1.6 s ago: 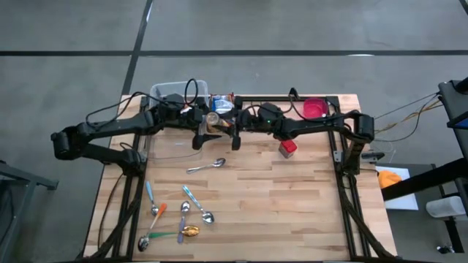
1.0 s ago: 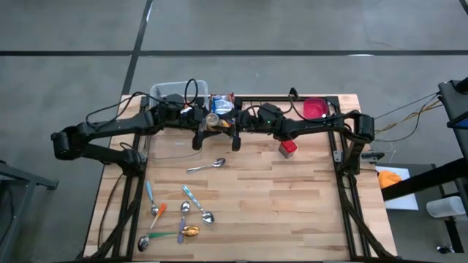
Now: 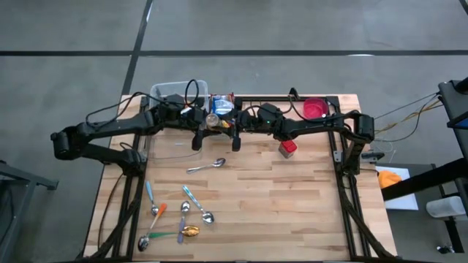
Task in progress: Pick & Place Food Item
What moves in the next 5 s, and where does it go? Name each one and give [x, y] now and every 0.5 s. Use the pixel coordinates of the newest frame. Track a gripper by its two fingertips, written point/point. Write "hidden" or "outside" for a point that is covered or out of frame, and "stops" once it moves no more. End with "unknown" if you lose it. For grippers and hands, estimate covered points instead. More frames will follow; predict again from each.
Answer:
clear spice jar with tan contents: [216, 122] [216, 122] [216, 122] [216, 122] [216, 122] [216, 122] [216, 122] [217, 123] [216, 122] [208, 115] [195, 102]
robot's left gripper: [221, 122]/[220, 132] [221, 123]/[220, 132] [221, 122]/[220, 133] [221, 121]/[221, 132] [221, 122]/[221, 132] [221, 122]/[221, 132] [221, 122]/[221, 132] [221, 122]/[221, 132] [220, 123]/[220, 132] [215, 115]/[216, 124] [191, 93]/[198, 100]
robot's right gripper: [212, 125]/[213, 119] [212, 126]/[213, 119] [212, 126]/[213, 119] [213, 125]/[213, 118] [213, 126]/[213, 119] [213, 126]/[213, 119] [213, 126]/[213, 119] [212, 127]/[213, 117] [212, 132]/[214, 112] [218, 130]/[220, 112] [230, 128]/[236, 112]

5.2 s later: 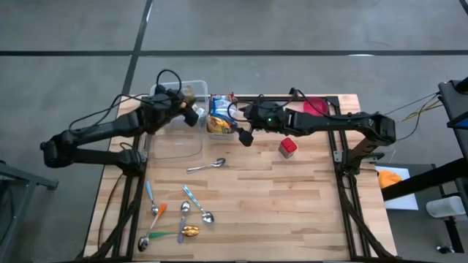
clear spice jar with tan contents: [188, 95] [176, 97] [174, 100] [174, 105] [178, 106] stops
robot's left gripper: [187, 92]/[195, 98] [182, 91]/[190, 96] [174, 97]/[183, 99] [169, 102]/[177, 103] [174, 108]/[182, 110] [171, 106]/[184, 108] [170, 105]/[185, 108] [171, 96]/[186, 100] [190, 98]/[198, 111] [199, 114]/[202, 127] [199, 114]/[202, 127]
robot's right gripper: [231, 127]/[239, 111] [240, 124]/[251, 110] [240, 124]/[251, 110] [240, 124]/[251, 110] [240, 124]/[251, 110] [240, 124]/[251, 110] [240, 124]/[251, 110] [241, 125]/[252, 112] [256, 133]/[267, 121] [277, 142]/[290, 130] [283, 150]/[296, 138]

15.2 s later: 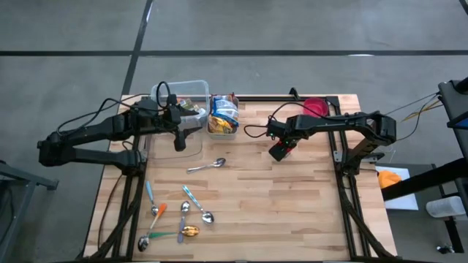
spice container with red lid: [284, 148] [283, 147] [274, 139] [252, 127] [231, 120] [220, 120] [215, 122] [216, 122] [218, 120] [220, 118] [222, 116]
robot's left gripper: [199, 114]/[202, 127] [199, 114]/[202, 127] [199, 114]/[202, 127] [199, 114]/[202, 127] [199, 115]/[202, 129] [203, 115]/[207, 128] [204, 117]/[207, 130] [204, 119]/[206, 132] [207, 127]/[207, 140] stops
robot's right gripper: [281, 150]/[287, 144] [281, 149]/[287, 143] [273, 141]/[279, 134] [250, 128]/[255, 119] [228, 128]/[230, 117] [220, 126]/[221, 115] [213, 127]/[215, 115] [216, 126]/[217, 114] [216, 125]/[218, 113] [219, 119]/[222, 108] [219, 120]/[222, 108]

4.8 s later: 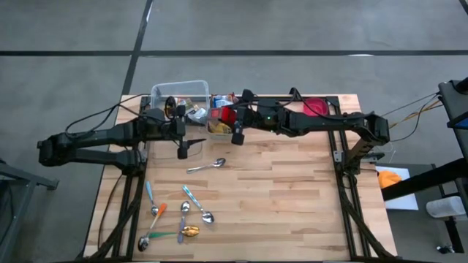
spice container with red lid: [222, 115] [222, 116] [222, 116] [219, 125] [215, 125] stops
robot's right gripper: [219, 119]/[222, 108] [220, 121]/[223, 110] [220, 120]/[223, 109] [218, 129]/[218, 117] [214, 130]/[214, 118] stops

